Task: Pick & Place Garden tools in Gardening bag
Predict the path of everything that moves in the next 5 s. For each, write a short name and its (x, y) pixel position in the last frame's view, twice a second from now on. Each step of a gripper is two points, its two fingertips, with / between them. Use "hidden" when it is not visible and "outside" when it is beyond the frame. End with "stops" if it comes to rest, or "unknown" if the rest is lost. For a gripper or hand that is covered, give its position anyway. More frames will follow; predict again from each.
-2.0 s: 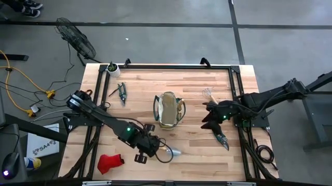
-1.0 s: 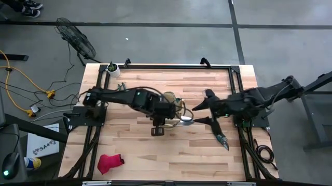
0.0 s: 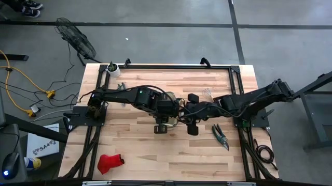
wooden-handled trowel: (182, 114) (182, 114) (182, 114) (197, 106) (207, 98) (212, 95) (203, 94) (204, 92) (204, 93) (204, 91) (204, 89)
robot's left gripper: (167, 116)/(167, 118) (167, 116)/(167, 118) (164, 113)/(164, 119) (162, 98)/(163, 105) (189, 98)/(189, 105) (205, 86)/(204, 94) (206, 83)/(206, 91) (206, 86)/(206, 89) (206, 87)/(206, 90) (206, 83)/(206, 92) (207, 85)/(207, 89)
robot's right gripper: (178, 121)/(178, 113) (178, 120)/(178, 118) (181, 120)/(181, 117) (192, 107)/(193, 105) (205, 100)/(205, 98) (211, 97)/(211, 94) (202, 97)/(202, 94) (202, 95)/(202, 92) (201, 94)/(201, 91) (201, 91)/(201, 88) (202, 89)/(202, 86)

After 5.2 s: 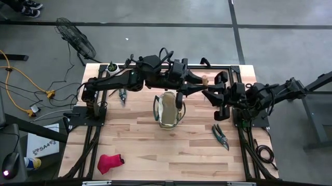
wooden-handled trowel: (204, 89) (204, 91) (202, 92) (199, 94) (197, 95) (196, 95) (196, 95) (196, 96) (195, 96) (195, 97) (194, 101)
robot's left gripper: (209, 85)/(208, 89) (209, 87)/(208, 89) (208, 89)/(208, 92) (204, 89)/(204, 92) (203, 90)/(203, 93) (201, 91)/(202, 94) (201, 91)/(201, 94) (201, 91)/(201, 94) (198, 92)/(199, 98) (182, 91)/(182, 97) (175, 94)/(176, 99)
robot's right gripper: (201, 89)/(201, 86) (200, 89)/(200, 85) (202, 95)/(203, 85) (211, 98)/(211, 88) (206, 93)/(207, 83) (199, 91)/(199, 82) (199, 90)/(199, 85) (199, 90)/(199, 87) (198, 89)/(198, 87) (194, 92)/(195, 90) (191, 97)/(191, 95)

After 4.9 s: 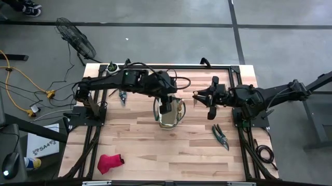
wooden-handled trowel: (195, 100) (189, 103) (183, 105) stops
robot's left gripper: (176, 93)/(177, 98) (171, 99)/(172, 103) (159, 96)/(160, 100) (156, 96)/(157, 100) (156, 96)/(157, 99) (156, 96)/(157, 100) (154, 94)/(156, 98) (154, 93)/(155, 97) (154, 93)/(155, 97) (152, 92)/(153, 96) (151, 91)/(152, 95)
robot's right gripper: (192, 96)/(193, 93) (188, 98)/(189, 96) (180, 100)/(180, 98) (176, 103)/(176, 101) (175, 104)/(175, 102) (175, 105)/(175, 102) (180, 102)/(180, 102) (184, 106)/(184, 106) (184, 108)/(184, 108) (184, 104)/(184, 104) (203, 90)/(203, 90)

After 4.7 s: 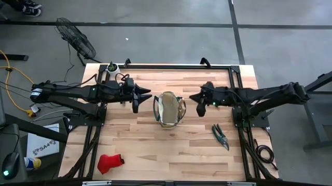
wooden-handled hand rake: (212, 98) (212, 98) (212, 98) (212, 98) (212, 98) (212, 98) (211, 97) (208, 94) (198, 83) (189, 74) (184, 72)
robot's left gripper: (151, 91)/(152, 95) (151, 91)/(152, 95) (151, 93)/(152, 98) (152, 95)/(152, 100) (152, 96)/(152, 101) (152, 97)/(152, 102) (152, 95)/(152, 100) (152, 95)/(152, 99) (153, 90)/(153, 96) (154, 85)/(155, 92) (160, 82)/(161, 89)
robot's right gripper: (189, 97)/(189, 97) (212, 91)/(212, 91) (209, 94)/(214, 92) (209, 97)/(214, 95) (210, 98)/(214, 95) (209, 100)/(213, 98) (210, 100)/(212, 99) (207, 96)/(208, 95) (195, 79)/(196, 79) (186, 73)/(186, 73) (182, 68)/(181, 66)

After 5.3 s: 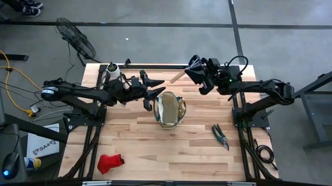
wooden-handled hand rake: (184, 72) (184, 73) (179, 75) (174, 77) (173, 78) (172, 77) (170, 75) (170, 77) (171, 79) (174, 81) (174, 84)
robot's left gripper: (164, 82)/(165, 87) (168, 82)/(169, 87) (169, 82)/(169, 87) (169, 82)/(169, 87) (169, 85)/(169, 87) (169, 85)/(169, 87) (163, 81)/(164, 83) (156, 80)/(156, 81) (161, 80)/(162, 82) (166, 82)/(167, 85) (165, 86)/(165, 88)
robot's right gripper: (185, 70)/(184, 68) (184, 71)/(183, 69) (175, 76)/(174, 74) (172, 77)/(171, 74) (171, 77)/(170, 75) (171, 84)/(168, 77) (179, 91)/(175, 83) (194, 80)/(192, 70) (189, 78)/(189, 68) (175, 86)/(174, 76) (171, 90)/(170, 80)

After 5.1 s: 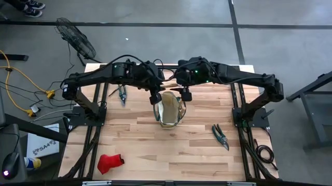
wooden-handled hand rake: (174, 85) (173, 87) (172, 87) (173, 83) (177, 78) (177, 77) (175, 78) (174, 80) (174, 83) (173, 86) (172, 85)
robot's left gripper: (164, 86)/(165, 88) (163, 88)/(164, 90) (163, 89)/(164, 91) (156, 85)/(157, 91) (139, 72)/(142, 79) (155, 76)/(158, 82) (163, 74)/(166, 80) (169, 77)/(171, 83) (166, 79)/(167, 86) (166, 78)/(167, 85) (166, 78)/(167, 83)
robot's right gripper: (170, 89)/(169, 80) (168, 89)/(168, 85) (168, 89)/(168, 87) (170, 86)/(170, 84) (174, 77)/(175, 75) (172, 79)/(172, 77) (170, 76)/(170, 74) (167, 83)/(167, 81) (169, 84)/(169, 82) (168, 86)/(167, 84) (167, 86)/(167, 84)

